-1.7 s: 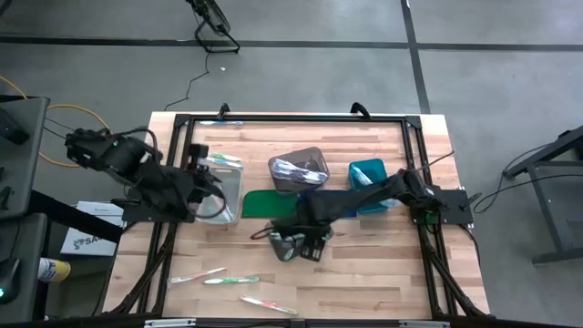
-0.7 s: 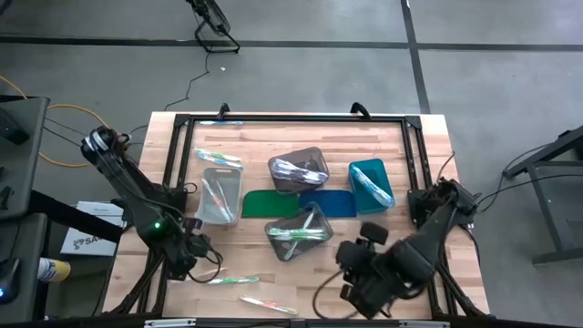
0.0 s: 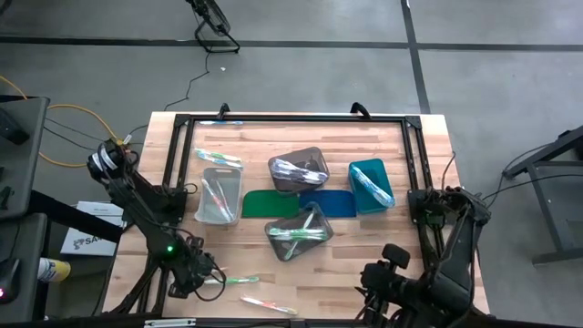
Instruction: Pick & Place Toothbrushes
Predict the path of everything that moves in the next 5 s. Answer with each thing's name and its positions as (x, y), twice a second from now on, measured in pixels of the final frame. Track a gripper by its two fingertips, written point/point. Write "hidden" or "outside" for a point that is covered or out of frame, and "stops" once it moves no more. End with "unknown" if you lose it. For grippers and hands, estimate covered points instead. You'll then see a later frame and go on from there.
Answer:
pink wrapped toothbrush: (197, 275) (197, 275) (197, 274) (200, 267) (212, 247) (224, 221) (220, 201) (217, 191) (218, 194) stops
robot's left gripper: (198, 267)/(193, 283) (192, 265)/(188, 280) (193, 265)/(192, 268) (193, 262)/(193, 262) (210, 246)/(210, 246) (219, 206)/(219, 206) (214, 175)/(214, 175) (210, 177)/(209, 177) (214, 184)/(211, 186) (218, 183)/(210, 189) (229, 191)/(229, 191)
robot's right gripper: (357, 284)/(361, 272) (359, 287)/(363, 275) (359, 287)/(363, 275) (359, 287)/(363, 275) (357, 287)/(361, 274) (353, 284)/(358, 271) (348, 277)/(353, 265) stops

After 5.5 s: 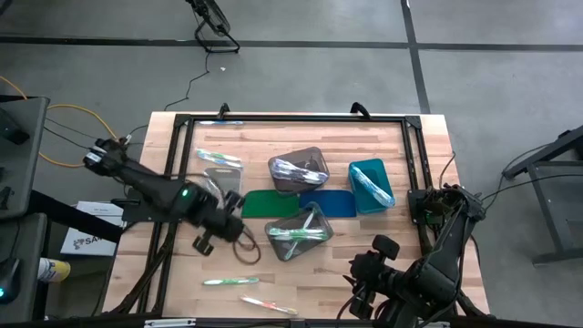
green wrapped toothbrush: (231, 281) (231, 281) (231, 281) (231, 281) (231, 280) (239, 273) (276, 245) (299, 229) (299, 231) stops
robot's left gripper: (234, 228)/(234, 228) (225, 260)/(225, 260) (231, 274)/(227, 284) (232, 278)/(230, 290) (230, 280)/(228, 287) (235, 278)/(235, 279) (275, 249)/(275, 249) (302, 230)/(302, 230) (300, 227)/(300, 232) (292, 230)/(291, 238) (262, 268)/(258, 276)
robot's right gripper: (345, 274)/(351, 262) (347, 276)/(351, 264) (349, 279)/(353, 267) stops

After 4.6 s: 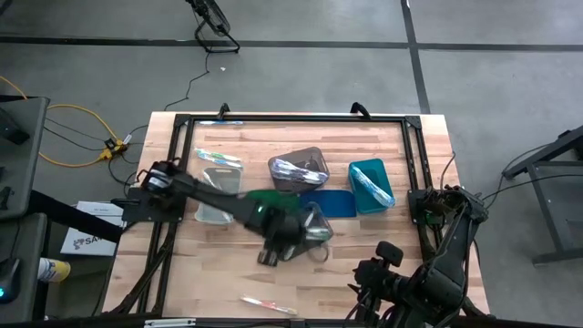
red wrapped toothbrush: (269, 305) (269, 305) (269, 305) (269, 305) (265, 305) (240, 275) (210, 233) (214, 221) (219, 209) (222, 200) (222, 200)
robot's left gripper: (284, 236)/(282, 244) (259, 274)/(255, 282) (259, 291)/(252, 306) (255, 294)/(249, 308) (251, 298)/(250, 299) (233, 271)/(233, 272) (206, 213)/(207, 214) (212, 205)/(213, 205) (210, 205)/(213, 207) (210, 201)/(219, 207) (221, 179)/(227, 189)
robot's right gripper: (350, 283)/(355, 271) (349, 282)/(354, 270) (349, 283)/(353, 271) (351, 286)/(354, 273) (352, 288)/(356, 275) (356, 292)/(359, 278) (354, 290)/(357, 276) (354, 288)/(357, 275) (354, 289)/(357, 275) (354, 289)/(357, 275) (341, 262)/(345, 250)

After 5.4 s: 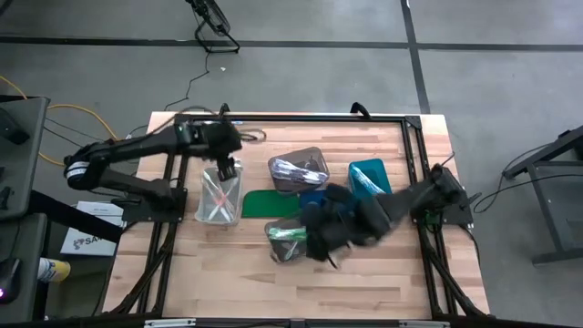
blue wrapped toothbrush: (221, 122) (221, 122) (221, 122) (221, 122) (221, 122) (221, 122) (221, 122) (221, 122) (221, 123) (224, 120) (253, 93)
robot's left gripper: (230, 149)/(234, 159) (216, 129)/(218, 138) (208, 137)/(210, 147) (208, 141)/(210, 150) (219, 132)/(222, 140) (234, 121)/(234, 130) (238, 119)/(238, 128) (238, 123)/(238, 130) (237, 126)/(237, 127) (239, 121)/(239, 121) (267, 94)/(267, 94)
robot's right gripper: (309, 225)/(313, 213) (280, 176)/(283, 166) (280, 170)/(282, 163) (288, 164)/(288, 159) (309, 137)/(308, 134) (316, 123)/(316, 119) (317, 120)/(317, 117) (317, 118)/(318, 116) (318, 119)/(319, 116) (325, 116)/(326, 112) (326, 107)/(327, 103)

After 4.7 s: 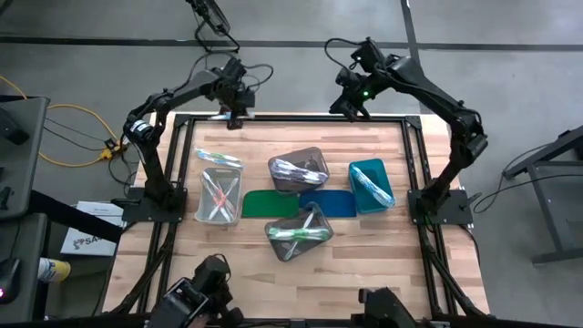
blue wrapped toothbrush: (230, 115) (268, 78) (289, 59) (295, 63) (302, 66) (308, 69) (335, 86) (355, 128) (361, 156) (366, 183) (368, 186)
robot's left gripper: (247, 116)/(247, 116) (276, 72)/(276, 72) (291, 49)/(291, 49) (302, 54)/(302, 54) (305, 59)/(305, 59) (306, 53)/(305, 62) (305, 48)/(305, 65) (303, 58)/(303, 73) (296, 82)/(293, 95) stops
robot's right gripper: (328, 112)/(330, 109) (324, 99)/(325, 95) (311, 69)/(313, 63) (295, 74)/(300, 59) (298, 74)/(300, 69) (301, 80)/(302, 78) (327, 96)/(328, 94) (362, 148)/(363, 147) (375, 179)/(376, 178) (378, 187)/(380, 186) (371, 190)/(373, 188)

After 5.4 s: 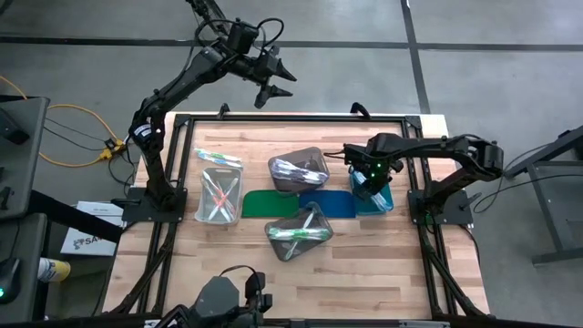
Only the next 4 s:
robot's left gripper: (296, 81)/(292, 94) (294, 75)/(291, 89) (277, 91)/(273, 105) (230, 118)/(228, 130) (219, 139)/(220, 150) (205, 143)/(210, 152) (207, 141)/(213, 149) (227, 142)/(226, 152) (238, 145)/(234, 156)
robot's right gripper: (374, 193)/(378, 190) (375, 194)/(380, 191) (373, 177)/(377, 175) (349, 168)/(352, 164) (348, 176)/(351, 171) (347, 174)/(349, 170) stops

